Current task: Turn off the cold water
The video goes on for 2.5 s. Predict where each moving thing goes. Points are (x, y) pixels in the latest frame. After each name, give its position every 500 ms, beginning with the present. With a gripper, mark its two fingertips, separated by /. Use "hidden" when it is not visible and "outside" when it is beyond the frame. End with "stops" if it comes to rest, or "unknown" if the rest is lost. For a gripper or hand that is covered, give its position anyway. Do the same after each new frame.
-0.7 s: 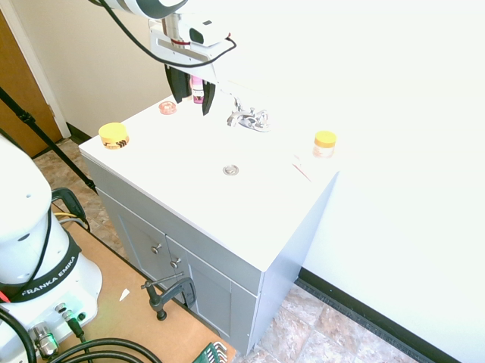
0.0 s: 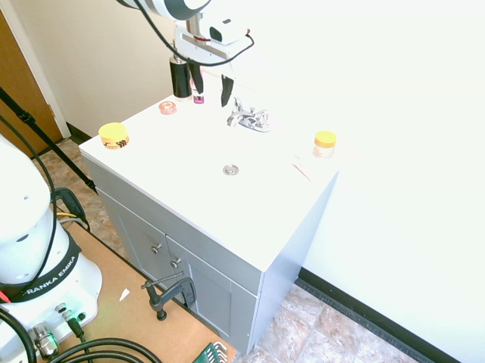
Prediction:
gripper: (236, 93)/(216, 80) (267, 99)/(249, 88) (274, 114)/(256, 104) (282, 120)/(264, 109) (291, 123)/(274, 113) (295, 119)/(277, 109)

